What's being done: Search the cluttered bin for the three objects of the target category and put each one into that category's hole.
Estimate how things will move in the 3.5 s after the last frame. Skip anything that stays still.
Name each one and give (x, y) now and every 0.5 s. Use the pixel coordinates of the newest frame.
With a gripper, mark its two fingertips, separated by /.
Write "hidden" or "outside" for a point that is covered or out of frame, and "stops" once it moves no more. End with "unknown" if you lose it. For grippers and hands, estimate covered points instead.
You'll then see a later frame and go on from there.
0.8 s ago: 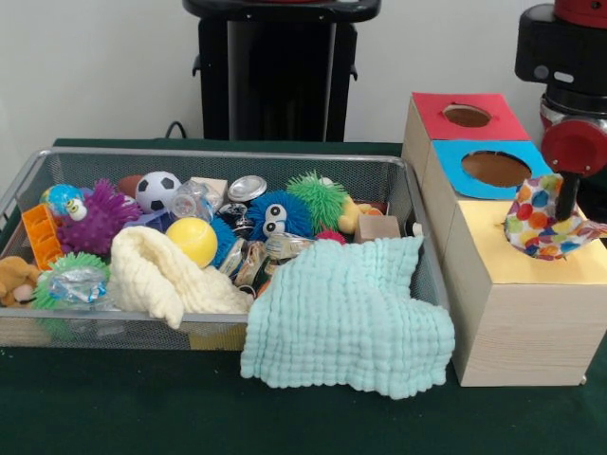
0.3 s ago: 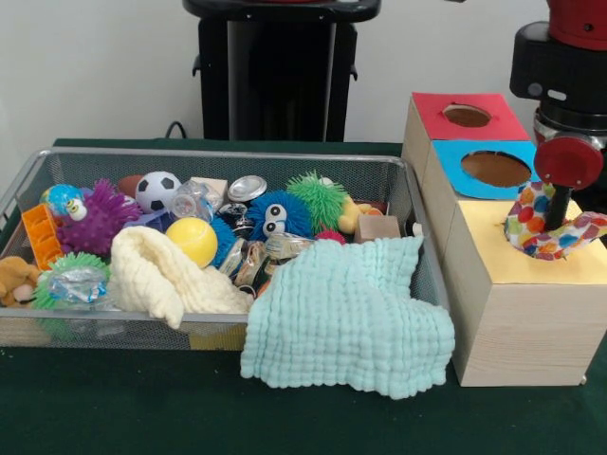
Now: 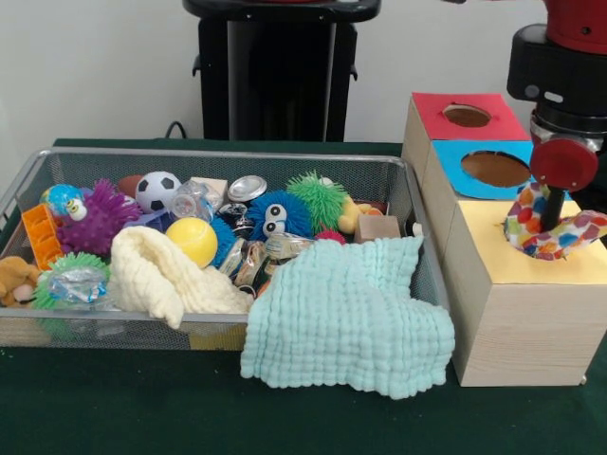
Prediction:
colorful polka-dot cloth: (547, 227) (547, 230) (534, 265) (532, 272) (533, 264) (532, 249) stops
gripper: (549, 229)/(549, 229) (547, 236)/(547, 236) (539, 284)/(539, 284) (529, 313)/(529, 313) (528, 298)/(528, 298) (576, 215)/(576, 215) outside outside

